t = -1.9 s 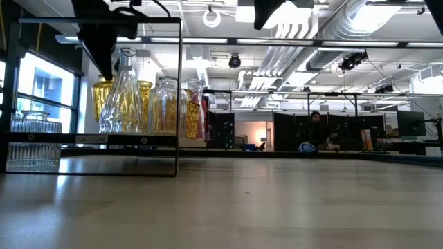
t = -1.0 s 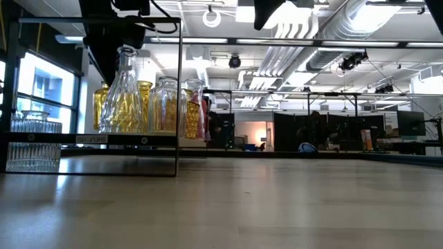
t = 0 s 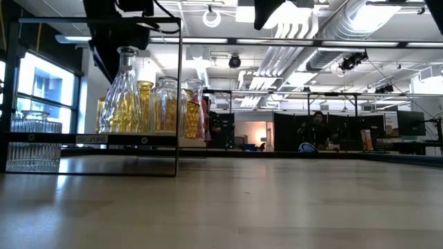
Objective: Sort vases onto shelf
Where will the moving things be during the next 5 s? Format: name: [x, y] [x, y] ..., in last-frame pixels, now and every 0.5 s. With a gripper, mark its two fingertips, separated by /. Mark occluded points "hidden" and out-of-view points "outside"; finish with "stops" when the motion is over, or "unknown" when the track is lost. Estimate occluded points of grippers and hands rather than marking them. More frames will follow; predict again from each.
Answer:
robot's left gripper: [118, 89]/[119, 87] [108, 81]/[109, 77] [94, 75]/[94, 73] [96, 78]/[96, 78] [91, 94]/[91, 94] [100, 94]/[100, 94] [98, 91]/[98, 91] [121, 81]/[121, 81] [130, 78]/[130, 78] [132, 92]/[132, 92] [136, 93]/[136, 93]

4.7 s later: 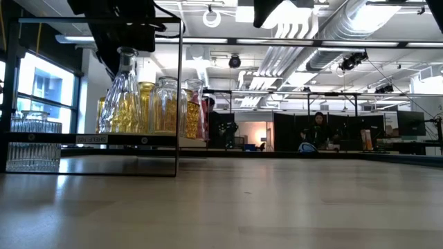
robot's left gripper: [133, 93]/[133, 93] [136, 95]/[136, 95] [136, 95]/[136, 95] [129, 80]/[129, 80] [98, 83]/[98, 83] [91, 103]/[91, 103] [101, 102]/[101, 102] [100, 101]/[100, 101] [69, 57]/[69, 57] [42, 38]/[42, 38] [20, 57]/[20, 57]
robot's right gripper: [257, 28]/[257, 28] [257, 28]/[257, 28] [256, 26]/[256, 26] [256, 24]/[256, 24] [256, 23]/[256, 23] [256, 23]/[256, 23] [256, 23]/[256, 23] [256, 21]/[256, 21] [256, 18]/[256, 18] stops

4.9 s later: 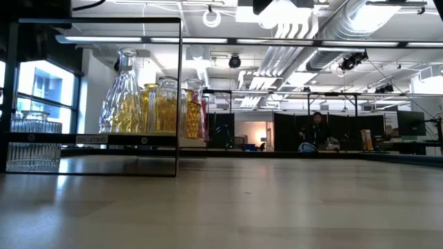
squat ribbed clear vase: [34, 142] [34, 142] [34, 142] [35, 142] [38, 142] [42, 141] [44, 141] [45, 141] [45, 141] [40, 141] [40, 130]
robot's left gripper: [38, 58]/[38, 58] [14, 54]/[14, 54] [28, 89]/[28, 89] [26, 97]/[18, 91] [23, 110]/[11, 104] [36, 112]/[28, 108] [39, 103]/[30, 98] [43, 109]/[32, 105] [49, 122]/[39, 121] [38, 121]/[36, 121] [24, 116]/[23, 116]

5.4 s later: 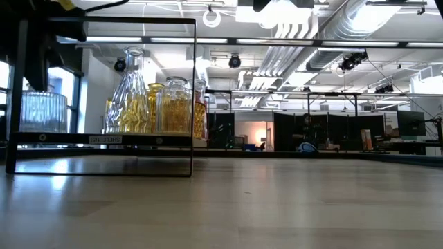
squat ribbed clear vase: [42, 114] [40, 110] [53, 93] [70, 98] [81, 101] [84, 108] [91, 110] stops
robot's left gripper: [40, 92]/[39, 91] [39, 92]/[39, 91] [57, 73]/[57, 73] [77, 80]/[77, 79] [87, 81]/[87, 80] [93, 86]/[95, 83] [98, 77]/[100, 71] [107, 28]/[107, 18] [41, 19]/[41, 19] [46, 55]/[46, 55] [59, 76]/[59, 76]
robot's right gripper: [257, 12]/[257, 12] [257, 12]/[257, 12] [257, 12]/[257, 12] [257, 12]/[257, 12] [257, 12]/[257, 12] [257, 12]/[257, 12] [257, 12]/[257, 12] [256, 16]/[256, 16] [266, 37]/[266, 37] [261, 36]/[261, 36] [260, 32]/[260, 32]

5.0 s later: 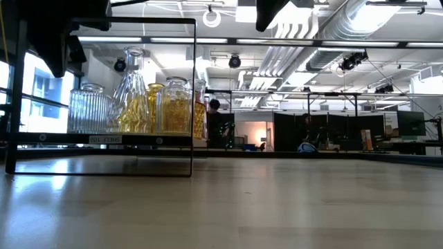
robot's left gripper: [59, 76]/[59, 76] [65, 90]/[65, 90] [80, 92]/[80, 92] [82, 62]/[82, 62] outside [79, 8]/[79, 8] [94, 17]/[94, 17] [98, 27]/[98, 27] [75, 30]/[75, 30] [66, 16]/[66, 16] [78, 30]/[78, 30]
robot's right gripper: [260, 32]/[260, 32] [260, 32]/[260, 32] [260, 32]/[260, 32] [261, 30]/[261, 30] outside outside outside [353, 34]/[353, 34] [367, 35]/[367, 35] [367, 30]/[367, 30] [368, 15]/[368, 15]

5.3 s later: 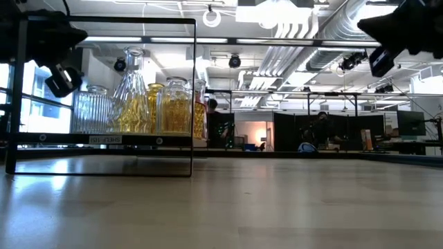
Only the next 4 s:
robot's left gripper: [84, 37]/[84, 37] [91, 45]/[91, 45] [109, 84]/[109, 84] [85, 22]/[85, 22] [75, 41]/[75, 41] [102, 58]/[102, 58] [110, 44]/[110, 44] [114, 62]/[114, 62] [114, 62]/[114, 62]
robot's right gripper: [361, 23]/[361, 23] [351, 42]/[351, 42] [338, 70]/[338, 70] stops

